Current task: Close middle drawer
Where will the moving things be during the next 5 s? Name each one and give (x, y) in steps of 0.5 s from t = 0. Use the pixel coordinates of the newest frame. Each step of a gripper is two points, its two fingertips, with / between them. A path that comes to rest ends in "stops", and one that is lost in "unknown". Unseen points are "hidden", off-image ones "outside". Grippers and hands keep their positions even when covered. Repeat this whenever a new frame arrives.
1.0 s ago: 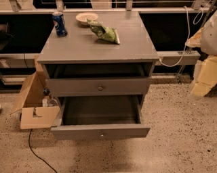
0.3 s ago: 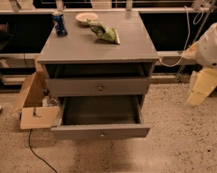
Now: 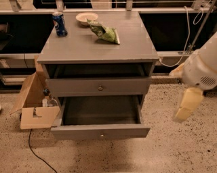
robot gripper: (170, 74)/(177, 120) (158, 99)/(163, 140) (151, 111)/(153, 148) (148, 115)/(148, 151) (145, 118)/(144, 152) (139, 129)/(141, 154) (135, 138)/(136, 149) (134, 138)/(134, 143) (132, 137)/(132, 139) (129, 134)/(130, 136) (128, 133)/(129, 135)

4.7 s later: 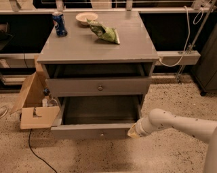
gray drawer with metal knob: (101, 117) (101, 116) (101, 115) (101, 114) (101, 113) (101, 112) (101, 110) (101, 108) (101, 106) (101, 104) (101, 103)
robot gripper: (128, 133)/(129, 135) (127, 132)/(128, 134) (126, 131)/(127, 133) (125, 129)/(126, 131) (123, 126)/(124, 129) (122, 125)/(123, 127) (121, 122)/(122, 125) (120, 120)/(121, 122) (121, 116)/(122, 118) (123, 112)/(124, 114) (123, 110)/(123, 113)

